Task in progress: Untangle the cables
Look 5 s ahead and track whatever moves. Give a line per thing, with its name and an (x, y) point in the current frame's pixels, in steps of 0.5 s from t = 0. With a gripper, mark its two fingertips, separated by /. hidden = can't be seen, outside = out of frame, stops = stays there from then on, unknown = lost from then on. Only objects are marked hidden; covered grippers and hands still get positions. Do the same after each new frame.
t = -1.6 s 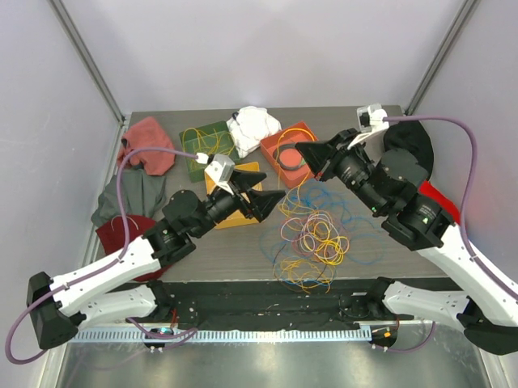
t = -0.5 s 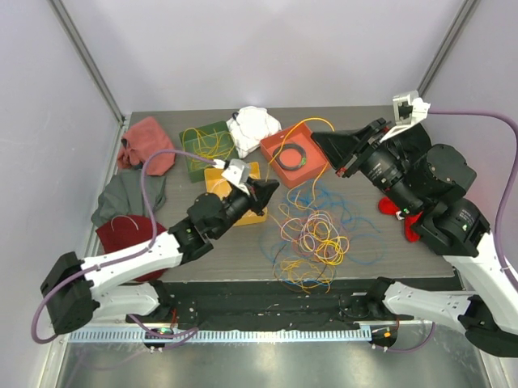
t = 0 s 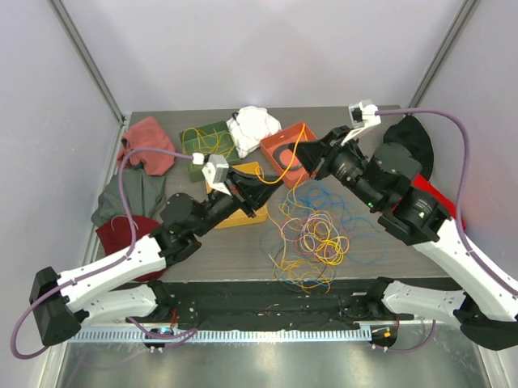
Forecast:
yellow cable: (284, 194) (284, 193) (284, 191) (283, 190) (284, 189) (283, 187) (278, 186) (258, 155) (230, 104) (212, 96) (199, 106)
robot's left gripper: (281, 177)/(282, 179) (292, 183)/(293, 185) (285, 181)/(287, 183) (293, 181)/(295, 185) (299, 178)/(303, 185) (295, 173)/(302, 185) (292, 169)/(300, 180) (300, 176)/(300, 176) (253, 117)/(253, 117) (212, 86)/(213, 85) (207, 76)/(207, 76)
robot's right gripper: (293, 144)/(293, 144) (283, 144)/(283, 144) (293, 141)/(294, 141) (282, 144)/(282, 144) (279, 146)/(279, 146) (277, 147)/(277, 147) (276, 150)/(276, 150) (268, 156)/(282, 151) (302, 162)/(328, 158) (307, 177)/(336, 173) (303, 184)/(332, 180)

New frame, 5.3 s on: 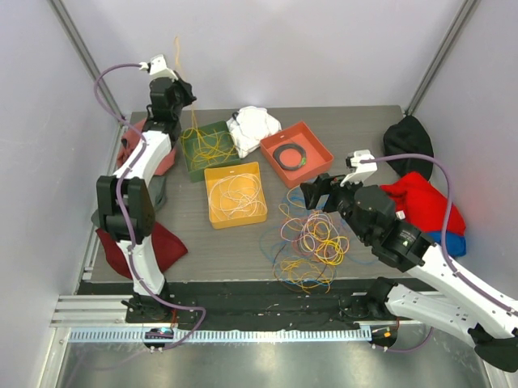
yellow cable: (191, 115) (201, 126) (208, 132) (211, 141) (211, 142) (212, 143) (213, 143) stops
robot's left gripper: (190, 85)/(190, 85) (198, 106)/(199, 106) (210, 116)/(210, 116) (202, 136)/(206, 135) (191, 141)/(202, 138) (193, 141)/(193, 141) (204, 131)/(216, 128) (236, 139)/(249, 138) (236, 139)/(236, 139) (208, 122)/(208, 122) (207, 152)/(207, 152)
robot's right gripper: (303, 183)/(330, 179) (304, 187)/(329, 183) (306, 189)/(329, 185) (307, 189)/(330, 185) (307, 190)/(329, 187) stops

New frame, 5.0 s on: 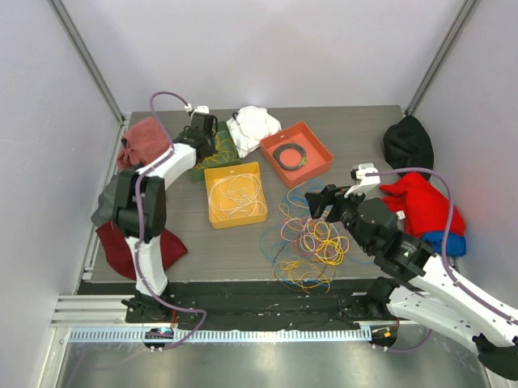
blue cable: (312, 196) (312, 196) (312, 196) (312, 196) (312, 196) (312, 196) (311, 192) (324, 178) (335, 159) (313, 152) (297, 155)
robot's left gripper: (206, 150)/(207, 150) (194, 144)/(208, 141) (185, 121)/(213, 114) (257, 164)/(285, 169) (275, 189)/(300, 195) (265, 208)/(290, 212) (255, 217)/(280, 220) (253, 211)/(279, 213) (257, 179)/(283, 186) (228, 195)/(254, 199) (213, 206)/(239, 207)
robot's right gripper: (308, 193)/(330, 190) (306, 194)/(328, 191) (304, 195)/(330, 192) (320, 198)/(345, 199) (329, 207)/(348, 211) (327, 198)/(340, 202) (324, 197)/(324, 197) (352, 127)/(352, 127) (363, 144)/(364, 144) (323, 138)/(324, 138) (313, 122)/(313, 122)

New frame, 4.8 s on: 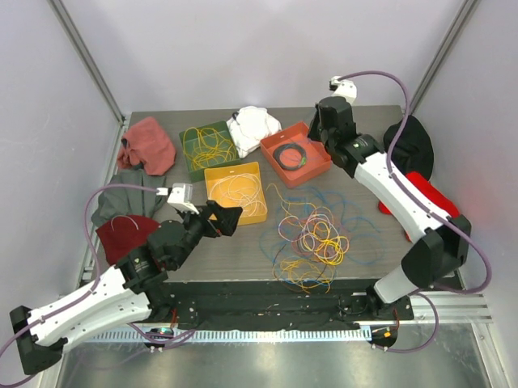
blue cable: (299, 154) (293, 157) stops
blue cable: (337, 209) (337, 209) (337, 209) (337, 209) (337, 209) (339, 210) (342, 209) (343, 210) (343, 210) (342, 208) (340, 196)
robot's left gripper: (216, 205)/(241, 207) (215, 208)/(242, 209) (216, 211)/(243, 211) (223, 215)/(249, 216) (225, 216)/(250, 216) (225, 217)/(251, 217) (227, 217)/(253, 217) stops
robot's right gripper: (316, 124)/(316, 124) (299, 136)/(317, 140) (329, 169)/(347, 175) (340, 202)/(357, 210) (340, 207)/(355, 216) (349, 200)/(349, 200) (363, 142)/(364, 142) (342, 190)/(358, 200) (338, 198)/(353, 207) (344, 193)/(346, 195) (346, 176)/(346, 176)

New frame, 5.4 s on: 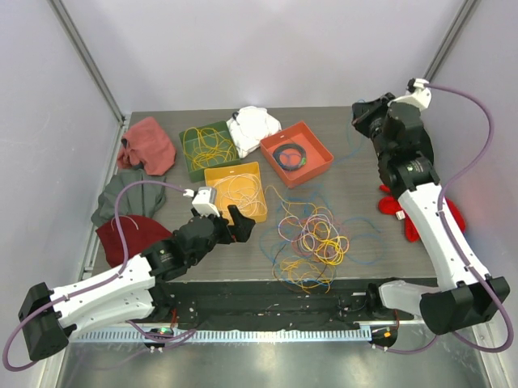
blue cable: (342, 154) (336, 82) (346, 76) (335, 84) (309, 77) (308, 107) (294, 152) stops
robot's left gripper: (228, 220)/(253, 220) (227, 218)/(252, 218) (232, 205)/(258, 205) (228, 201)/(252, 201) (224, 205)/(248, 205) (226, 208)/(252, 208) (226, 211)/(252, 211) (228, 210)/(253, 210) (234, 213)/(259, 214) stops
robot's right gripper: (357, 106)/(357, 106) (346, 38)/(346, 38) (374, 8)/(374, 8) (344, 24)/(344, 24) (319, 40)/(319, 40) (306, 76)/(306, 76) (295, 136)/(303, 140) (307, 139)/(323, 145) (322, 197)/(336, 201) (321, 204)/(332, 207) (329, 196)/(329, 196)

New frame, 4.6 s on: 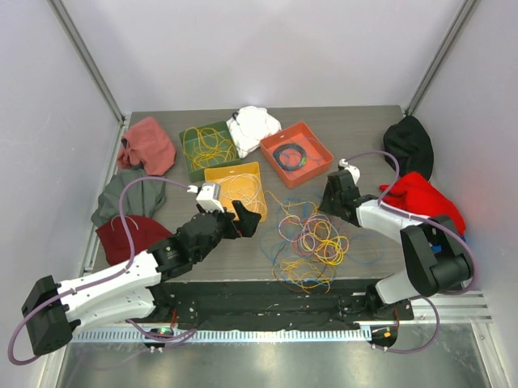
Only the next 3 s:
blue cable: (304, 206) (307, 204) (324, 118) (321, 84) (301, 134) (292, 154) (290, 155)
robot's left gripper: (234, 214)/(259, 214) (234, 213)/(259, 213) (233, 212)/(257, 212) (230, 209)/(254, 210) (199, 208)/(225, 204) (175, 206)/(203, 198) (179, 207)/(208, 200)
robot's right gripper: (322, 205)/(330, 207) (330, 192)/(330, 192) (354, 112)/(354, 112) (344, 70)/(345, 70) (315, 114)/(315, 114) (304, 132)/(304, 132) (301, 143)/(317, 147)

